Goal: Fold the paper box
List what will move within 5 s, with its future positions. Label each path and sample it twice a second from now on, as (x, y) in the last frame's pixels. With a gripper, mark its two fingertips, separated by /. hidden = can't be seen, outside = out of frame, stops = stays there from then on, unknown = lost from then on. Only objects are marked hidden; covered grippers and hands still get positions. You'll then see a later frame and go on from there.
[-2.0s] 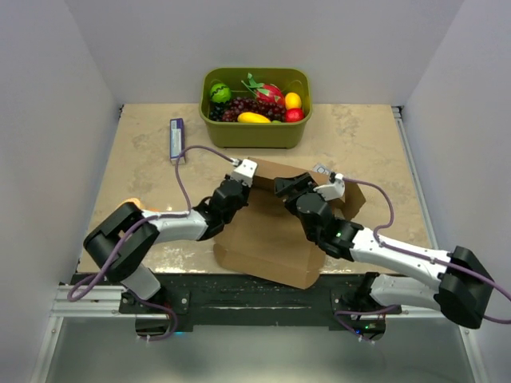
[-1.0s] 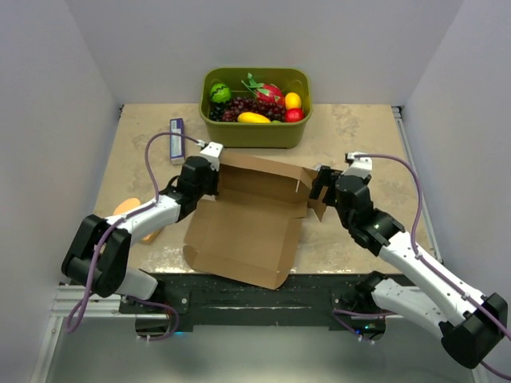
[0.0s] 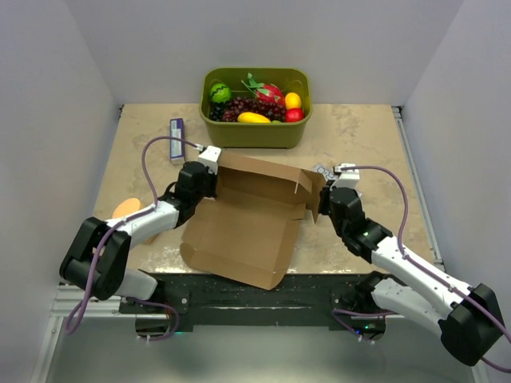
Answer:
robot's left gripper: (213, 178)/(214, 178) (207, 175)/(209, 175) (205, 176)/(206, 176) (196, 182)/(210, 184) (191, 185)/(216, 189) (185, 151)/(208, 153) (192, 155)/(206, 156) (201, 160)/(206, 160) stops
robot's right gripper: (323, 191)/(324, 191) (320, 192)/(321, 192) (313, 189)/(333, 189) (289, 172)/(313, 174) (274, 173)/(296, 176) (274, 172)/(295, 175) (273, 173)/(295, 176) (273, 174)/(294, 177) (275, 170)/(298, 174) (272, 168)/(295, 174) (268, 168)/(283, 176)

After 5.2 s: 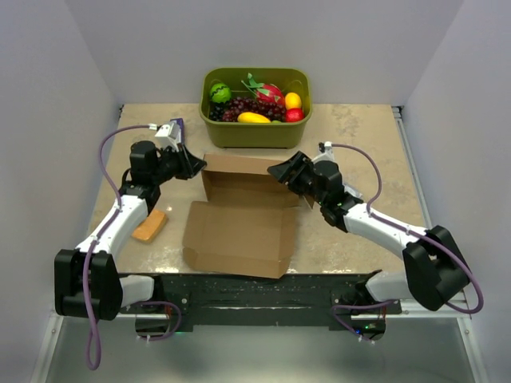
brown cardboard box: (244, 214) (245, 214) (250, 212) (248, 212) (248, 211) (249, 211) stops
robot's right gripper: (269, 168)/(282, 176) (275, 168)/(278, 173) (277, 165)/(277, 166) (282, 163)/(289, 173) (276, 190)/(290, 191) (282, 196)/(300, 196) (288, 189)/(307, 189) (284, 187)/(303, 187) (278, 182)/(294, 179) (272, 188)/(287, 185) (268, 189)/(283, 186)

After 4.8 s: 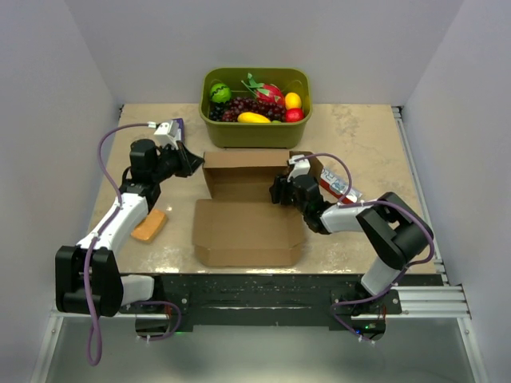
brown cardboard box: (251, 207) (249, 207) (247, 206) (246, 205) (245, 203) (238, 207) (238, 207) (238, 207) (236, 208) (232, 210) (230, 208)
robot's left gripper: (202, 159)/(203, 159) (202, 159)/(202, 159) (201, 159)/(202, 159) (199, 158)/(200, 158) (197, 157)/(197, 157) stops
robot's right gripper: (269, 188)/(284, 185) (266, 191)/(281, 189) (264, 191)/(280, 189) (260, 185)/(276, 184) (259, 186)/(279, 186) (265, 199)/(288, 192) (283, 202)/(297, 199) (294, 225)/(305, 224) (284, 225)/(294, 224) (268, 229)/(277, 227) (265, 226)/(274, 224)

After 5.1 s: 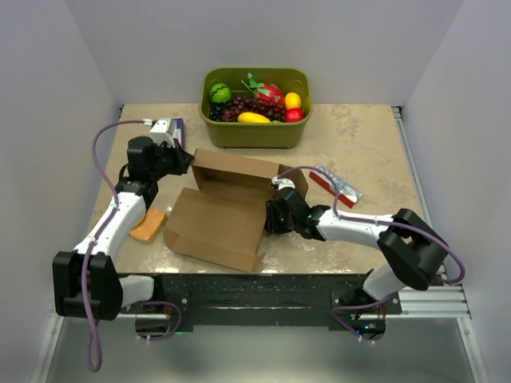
brown cardboard box: (230, 208) (231, 210) (233, 211) (235, 211) (235, 211) (235, 211) (241, 211) stops
robot's right gripper: (265, 226)/(274, 224) (272, 212)/(284, 211) (273, 232)/(278, 231) (276, 231)/(288, 229) (296, 207)/(317, 207) (299, 201)/(314, 200) (299, 198)/(300, 198) (292, 201)/(293, 201) (282, 203)/(283, 203) (271, 192)/(294, 187) (299, 181)/(321, 179)

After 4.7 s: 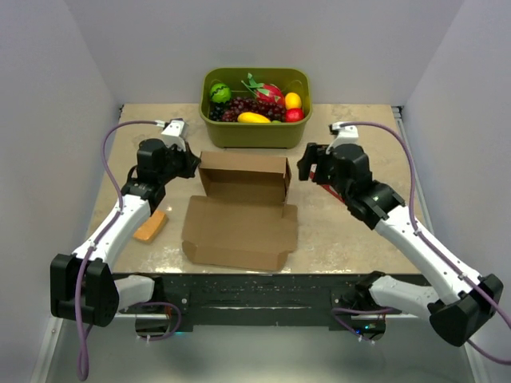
brown cardboard box: (241, 211) (241, 211) (241, 211) (241, 211) (241, 211) (242, 209) (243, 208) (243, 214) (244, 221) (249, 224) (249, 225)
robot's left gripper: (200, 159)/(200, 159) (200, 160)/(200, 160) (200, 160)/(200, 160) (201, 160)/(201, 160) (200, 160)/(200, 160) (200, 160)/(200, 160) (200, 160)/(200, 160) (201, 160)/(202, 160) (184, 156)/(207, 164) (181, 165)/(205, 174) (188, 194)/(211, 196)
robot's right gripper: (298, 163)/(322, 163) (291, 197)/(313, 191) (274, 195)/(294, 184) (267, 187)/(285, 175) (269, 179)/(283, 172) (276, 171)/(282, 169) (279, 167)/(282, 167) (281, 166)/(284, 166) (275, 174)/(277, 173) (282, 175)/(284, 175) (281, 176)/(283, 176)

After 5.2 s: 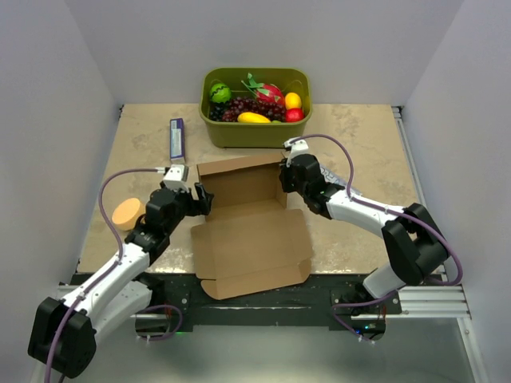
brown cardboard box: (249, 226) (249, 226) (251, 223) (253, 222) (252, 219) (247, 214) (247, 219) stops
robot's left gripper: (191, 191)/(212, 193) (201, 191)/(205, 191) (203, 190)/(203, 190) (204, 188)/(205, 188) (203, 186)/(220, 189) (201, 163)/(228, 175) (221, 154)/(241, 175) (209, 146)/(233, 163) (228, 153)/(247, 176) (231, 158)/(248, 182) (229, 158)/(239, 172)
robot's right gripper: (280, 176)/(283, 176) (281, 176)/(284, 176) (284, 174)/(287, 174) (287, 170)/(289, 170) (288, 169)/(291, 168) (279, 172)/(291, 171) (275, 176)/(298, 170) (291, 175)/(314, 171) (278, 169)/(302, 166) (284, 160)/(309, 157) (286, 160)/(311, 158)

